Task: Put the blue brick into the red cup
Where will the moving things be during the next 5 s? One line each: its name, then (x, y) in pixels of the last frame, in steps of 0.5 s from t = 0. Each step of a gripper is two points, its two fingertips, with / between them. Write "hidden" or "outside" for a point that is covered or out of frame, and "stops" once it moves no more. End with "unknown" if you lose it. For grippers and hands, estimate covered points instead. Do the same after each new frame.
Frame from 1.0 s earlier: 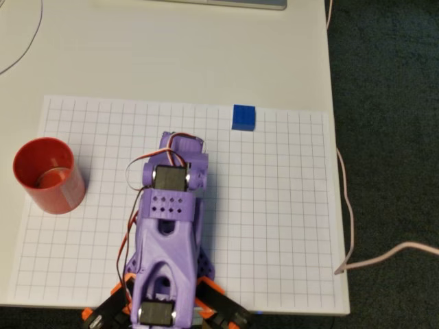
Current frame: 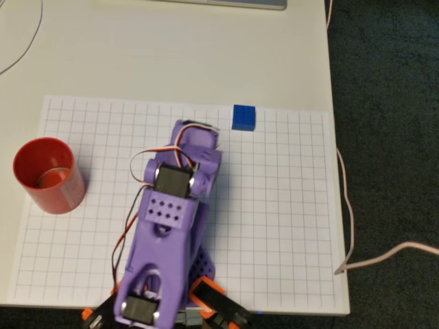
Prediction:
gripper: (202, 136)/(202, 136) (229, 122)/(229, 122) (265, 79)/(265, 79) (244, 88)/(244, 88) (236, 113)/(236, 113) (239, 111)/(240, 101) (232, 129)/(238, 84) (242, 130)/(245, 90) (246, 126)/(248, 110) (254, 67)/(256, 48) (89, 73)/(79, 55)

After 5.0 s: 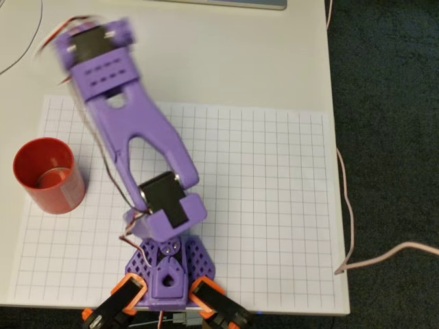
gripper: (89, 73)/(79, 55) (33, 143)/(15, 129) (53, 162)/(35, 147) (45, 172)/(26, 157) (53, 165)/outside (50, 169)/(47, 166) (90, 83)/(90, 83) (181, 47)/(181, 47) (176, 76)/(176, 76) (172, 138)/(172, 138) (172, 145)/(172, 145)

